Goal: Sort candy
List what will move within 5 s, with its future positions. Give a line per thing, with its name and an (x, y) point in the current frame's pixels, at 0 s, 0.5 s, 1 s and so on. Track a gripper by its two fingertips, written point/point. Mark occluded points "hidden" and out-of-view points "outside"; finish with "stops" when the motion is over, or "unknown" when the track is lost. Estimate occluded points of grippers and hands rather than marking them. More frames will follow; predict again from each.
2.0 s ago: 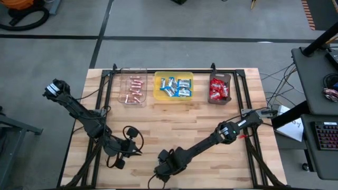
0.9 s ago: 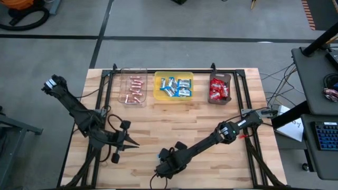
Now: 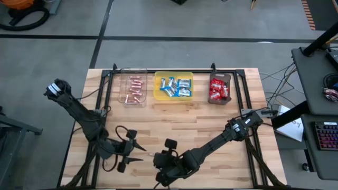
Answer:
pink wrapped candy: (153, 155) (148, 159) hidden hidden hidden hidden hidden hidden (134, 88) stops
robot's left gripper: (145, 152)/(143, 159) (150, 156)/(147, 164) (148, 159)/(148, 160) (141, 123)/(141, 124) (125, 84)/(126, 85) (127, 80)/(127, 81) (127, 85)/(128, 86) (126, 82)/(129, 86) (136, 103)/(136, 108) (133, 117)/(131, 123) (136, 117)/(135, 123)
robot's right gripper: (157, 155)/(158, 154) (153, 159)/(153, 158) (152, 159)/(153, 155) (159, 148)/(163, 140) (159, 148)/(163, 140) (159, 147)/(163, 139) (160, 147)/(164, 139) (158, 151)/(162, 144) (154, 165)/(158, 159) (162, 166)/(167, 161) (162, 164)/(167, 159)

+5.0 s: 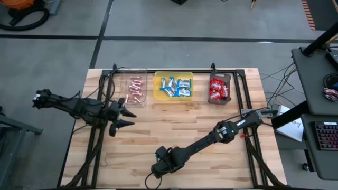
robot's left gripper: (136, 117)/(135, 123) (139, 118)/(138, 124) (140, 119)/(139, 125) (141, 114)/(140, 121) (144, 114)/(144, 120) (147, 114)/(147, 120) (144, 113)/(144, 119) (138, 118)/(138, 120) (133, 116)/(133, 116) (131, 114)/(131, 114) (129, 99)/(129, 99)
robot's right gripper: (162, 164)/(167, 159) (165, 159)/(167, 157) (166, 154)/(166, 152) (167, 108)/(167, 106) (173, 77)/(173, 76) (173, 79)/(173, 77) (172, 85)/(172, 82) (169, 103)/(168, 101) (187, 110)/(187, 107) (203, 110)/(202, 107) (213, 113)/(213, 110)

